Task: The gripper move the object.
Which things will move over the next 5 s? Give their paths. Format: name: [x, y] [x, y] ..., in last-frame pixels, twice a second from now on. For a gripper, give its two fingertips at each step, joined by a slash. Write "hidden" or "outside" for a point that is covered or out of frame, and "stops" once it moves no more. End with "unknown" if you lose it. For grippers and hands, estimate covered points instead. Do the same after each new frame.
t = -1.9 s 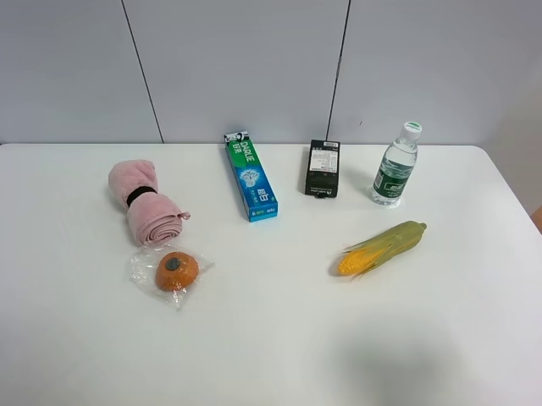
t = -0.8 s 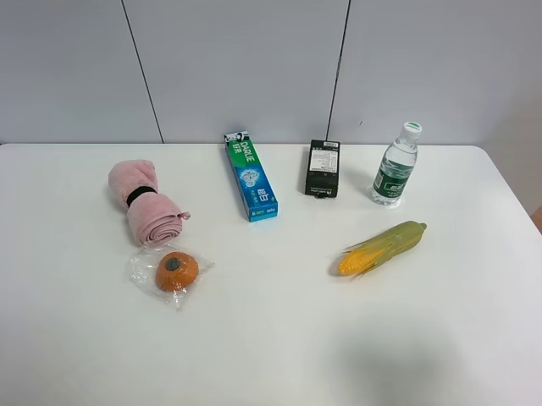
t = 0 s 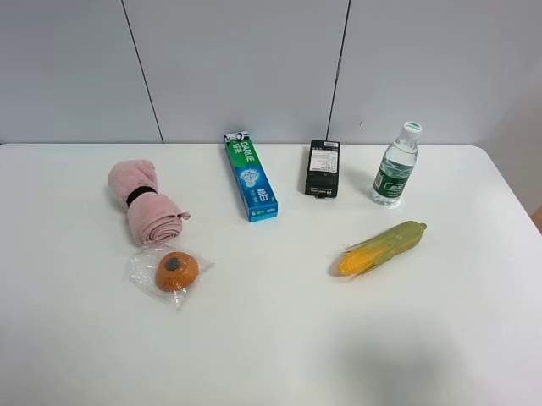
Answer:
black robot gripper: outside outside outside outside [516, 121]/[540, 148] [440, 102]/[507, 126] [354, 90]/[429, 103] [312, 119]/[380, 128] [310, 103]/[373, 118] [309, 116]/[366, 131] [305, 140]/[357, 152]

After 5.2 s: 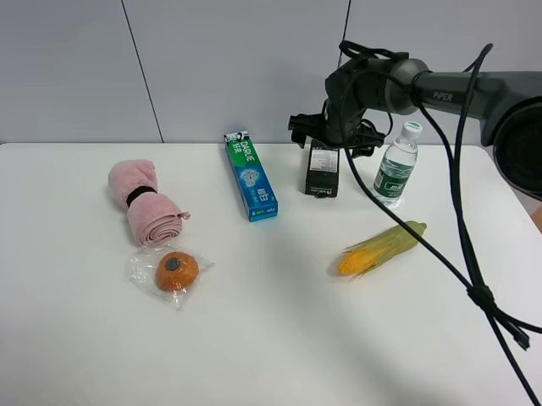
black box with white label: [323, 168] [323, 168] [323, 168] [323, 168] [323, 168] [323, 164] [317, 145] [296, 120] [271, 144] [253, 192] [249, 222]
black robot gripper: [302, 149]/[352, 159] [297, 160]/[346, 169] [295, 171]/[341, 178] [297, 171]/[342, 179] [300, 174]/[341, 181] [306, 171]/[339, 175] [299, 153]/[337, 154] [279, 134]/[323, 128] [265, 168]/[300, 145] [264, 217]/[279, 188] [266, 252]/[276, 220]

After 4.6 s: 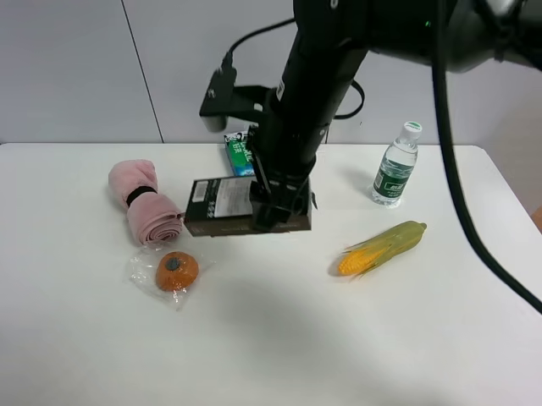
black box with white label: [248, 206] [249, 229] [250, 252] [256, 271] [262, 277] [268, 272] stops
black robot gripper: [263, 231]/[273, 200] [267, 260]/[277, 228] [270, 289]/[282, 256] [276, 310]/[287, 275] [278, 314]/[291, 280] [276, 300]/[295, 269] [282, 288]/[306, 270] [309, 268]/[343, 265] [392, 221]/[428, 228] [493, 174]/[517, 181] outside

